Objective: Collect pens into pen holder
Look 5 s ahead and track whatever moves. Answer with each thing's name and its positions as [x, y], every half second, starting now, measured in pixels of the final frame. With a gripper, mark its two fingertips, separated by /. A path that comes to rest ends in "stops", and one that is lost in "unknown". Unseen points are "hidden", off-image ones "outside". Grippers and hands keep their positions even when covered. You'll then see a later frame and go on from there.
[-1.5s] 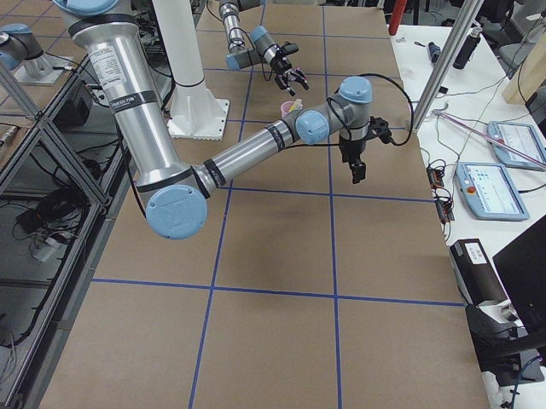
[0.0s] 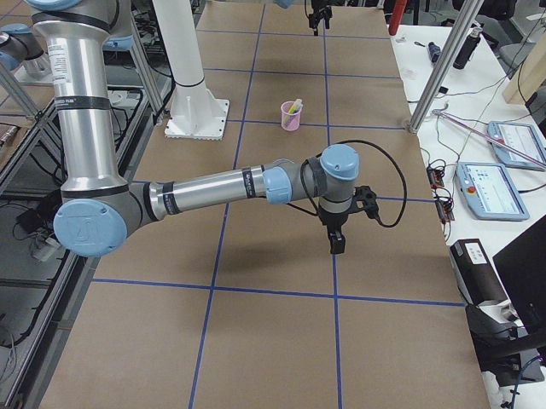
robot's left gripper: [327, 35]/[316, 41] outside/[315, 7] outside/[303, 0] outside/[295, 1] stops
robot's right gripper: [327, 224]/[335, 250] [309, 244]/[315, 271] [307, 246]/[312, 275] [307, 246]/[312, 275] [308, 246]/[312, 275] [307, 247]/[312, 275] [307, 247]/[312, 275] [306, 248]/[311, 276] stops

